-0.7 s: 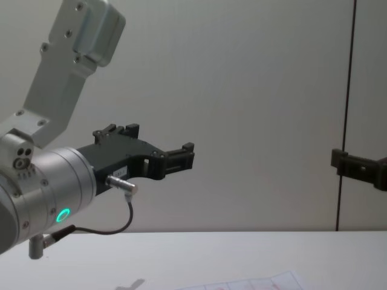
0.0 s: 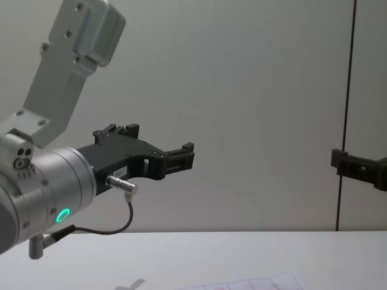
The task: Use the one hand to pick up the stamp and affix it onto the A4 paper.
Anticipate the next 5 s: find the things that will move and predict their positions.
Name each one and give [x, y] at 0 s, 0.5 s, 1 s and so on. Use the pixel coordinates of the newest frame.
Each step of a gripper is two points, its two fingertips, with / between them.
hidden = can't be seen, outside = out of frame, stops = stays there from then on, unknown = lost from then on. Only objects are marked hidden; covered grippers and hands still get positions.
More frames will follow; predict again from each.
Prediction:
right gripper: [335, 157]/[386, 158] [335, 158]/[386, 159] [344, 171]/[386, 171] [367, 206]/[386, 205] outside outside outside outside outside outside [357, 257]/[371, 251]

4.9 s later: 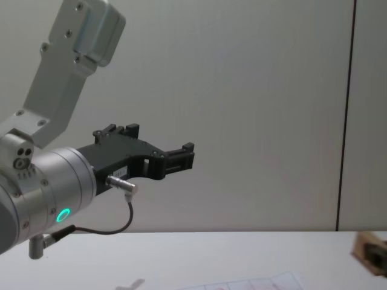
wooden stamp: [370, 253] [312, 274] [277, 287] hidden hidden hidden [342, 249] [367, 262] hidden hidden hidden
white paper with grid and red marks: [258, 285] [258, 285] [257, 285] [254, 285] [250, 285] stops
right gripper: [368, 252]/[383, 245] [311, 276]/[325, 272] [276, 289]/[291, 288] outside outside outside [340, 251]/[354, 242] [363, 263]/[378, 255] outside outside outside

